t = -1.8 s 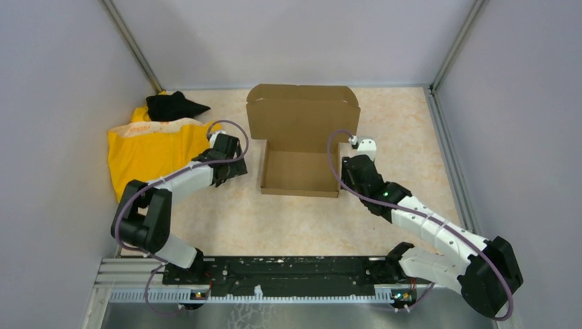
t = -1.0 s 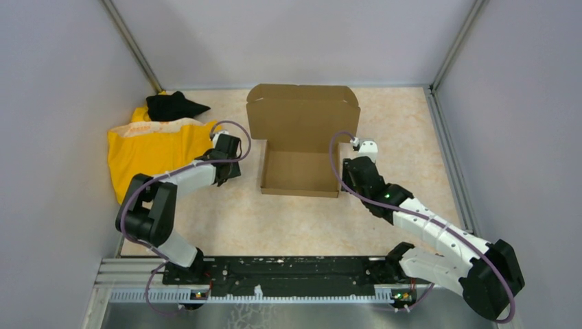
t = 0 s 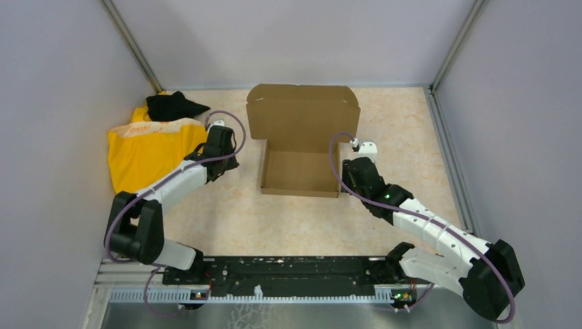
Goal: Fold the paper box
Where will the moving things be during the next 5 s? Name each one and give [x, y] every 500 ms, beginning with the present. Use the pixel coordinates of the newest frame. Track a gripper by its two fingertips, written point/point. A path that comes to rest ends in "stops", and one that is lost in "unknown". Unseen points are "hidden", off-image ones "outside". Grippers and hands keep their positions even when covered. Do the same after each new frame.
robot's left gripper: [226, 162]/[232, 161] [250, 143]/[257, 142] [288, 152]/[294, 154] [293, 157]/[304, 161] [278, 146]/[297, 152] [234, 154]/[260, 158] [206, 123]/[236, 124] [221, 100]/[247, 112] [224, 97]/[247, 108] [232, 95]/[252, 107] [236, 96]/[254, 107]
robot's right gripper: [345, 178]/[356, 177] [347, 176]/[358, 175] [351, 175]/[364, 174] [350, 175]/[363, 175] [342, 180]/[355, 179] [331, 181]/[354, 178] [331, 144]/[357, 136] [361, 106]/[383, 99] [353, 109]/[369, 101] [351, 104]/[363, 98] [346, 106]/[355, 100]

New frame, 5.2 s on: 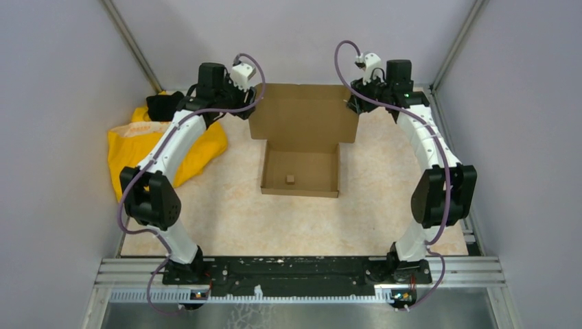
robot's left gripper: [241, 100]/[254, 108] [245, 102]/[254, 107] [249, 102]/[255, 106] [251, 102]/[256, 106] [250, 101]/[259, 106] [255, 99]/[257, 100] [261, 101]/[262, 101] [263, 102]/[263, 102] [265, 108]/[265, 108] [264, 116]/[264, 116] [269, 121]/[269, 121]
robot's right gripper: [346, 105]/[355, 100] [346, 107]/[350, 104] [344, 107]/[350, 103] [344, 105]/[351, 101] [347, 105]/[354, 101] [349, 105]/[353, 102] [350, 104]/[353, 103] [346, 105]/[347, 105] [347, 108]/[347, 108] [346, 113]/[346, 113] [347, 115]/[348, 115]

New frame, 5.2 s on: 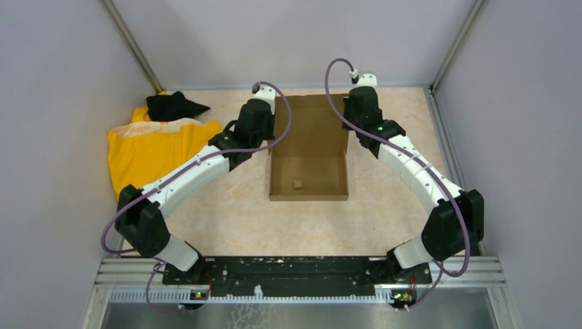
brown cardboard box: [308, 147] [309, 152] [311, 156] [311, 158] [311, 159] [311, 159] [311, 160] [309, 164] [305, 167] [300, 168] [298, 172]
robot's left gripper: [270, 123]/[270, 123] [270, 130]/[270, 130] [271, 137]/[271, 137] [272, 139]/[272, 139] [273, 140]/[273, 140] [275, 138]/[275, 138] [277, 142]/[277, 142] [272, 164]/[272, 164] [271, 181]/[274, 182] [268, 186]/[272, 186] [266, 187]/[271, 188]
robot's right gripper: [347, 116]/[347, 116] [347, 123]/[347, 123] [348, 128]/[348, 128] [348, 130]/[348, 130] [348, 132]/[348, 132] [349, 132]/[349, 132] [351, 136]/[351, 136] [347, 149]/[347, 149] [342, 166]/[342, 166] [335, 171]/[338, 171] [329, 175]/[335, 175]

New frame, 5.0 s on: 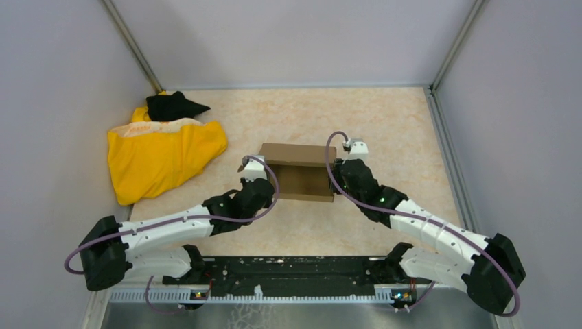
robot's left gripper: [266, 187]/[271, 188] [263, 194]/[269, 194] [256, 207]/[263, 207] [246, 201]/[262, 201] [253, 153]/[281, 155] [270, 152]/[278, 152] [264, 189]/[270, 189] [257, 165]/[274, 166] [265, 179]/[276, 180] [264, 184]/[276, 186] [239, 172]/[263, 172]
robot's right gripper: [329, 175]/[335, 175] [330, 190]/[337, 189] [330, 206]/[336, 205] [317, 214]/[323, 211] [295, 166]/[311, 158] [315, 163]/[319, 162] [328, 198]/[331, 197] [319, 168]/[324, 167] [322, 182]/[325, 182] [327, 188]/[330, 187] [338, 173]/[361, 176]

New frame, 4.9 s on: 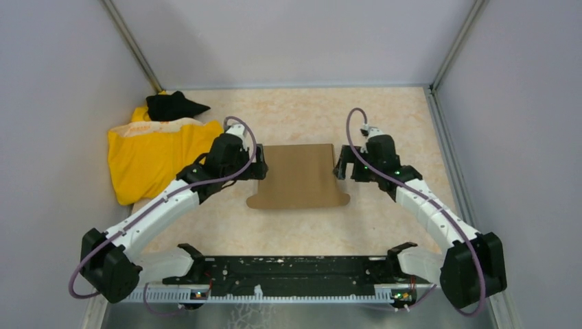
robot's left gripper: [242, 167]/[266, 167] [247, 180]/[268, 181] [251, 183]/[271, 183] [255, 186]/[274, 186] [255, 187]/[273, 187] [254, 181]/[272, 181] [253, 163]/[272, 163] [253, 172]/[272, 169] [253, 180]/[272, 172] [251, 175]/[270, 164] [253, 175]/[270, 161]
robot's right gripper: [334, 171]/[357, 172] [335, 177]/[350, 182] [330, 175]/[341, 180] [324, 179]/[334, 183] [322, 178]/[332, 182] [324, 168]/[335, 170] [328, 171]/[338, 176] [329, 166]/[340, 177] [328, 159]/[339, 171] [327, 154]/[337, 170] [330, 147]/[337, 164]

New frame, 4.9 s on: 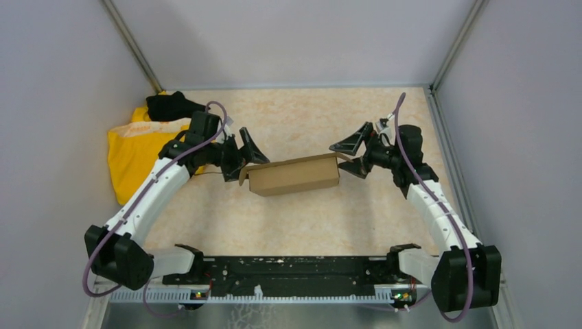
robot's left gripper: [252, 176]/[270, 162] [255, 166]/[271, 152] [256, 161]/[271, 148] [258, 158]/[271, 145] [253, 164]/[267, 151] [245, 159]/[259, 146] [235, 146]/[250, 135] [228, 136]/[243, 128] [217, 112]/[234, 108] [226, 114]/[246, 122] [246, 136]/[271, 145]
robot's right gripper: [329, 147]/[336, 164] [332, 150]/[338, 168] [335, 149]/[340, 166] [342, 148]/[346, 165] [342, 149]/[346, 166] [345, 136]/[350, 153] [356, 136]/[367, 150] [374, 127]/[398, 130] [383, 72]/[405, 75] [360, 143]/[384, 138] [357, 143]/[372, 139]

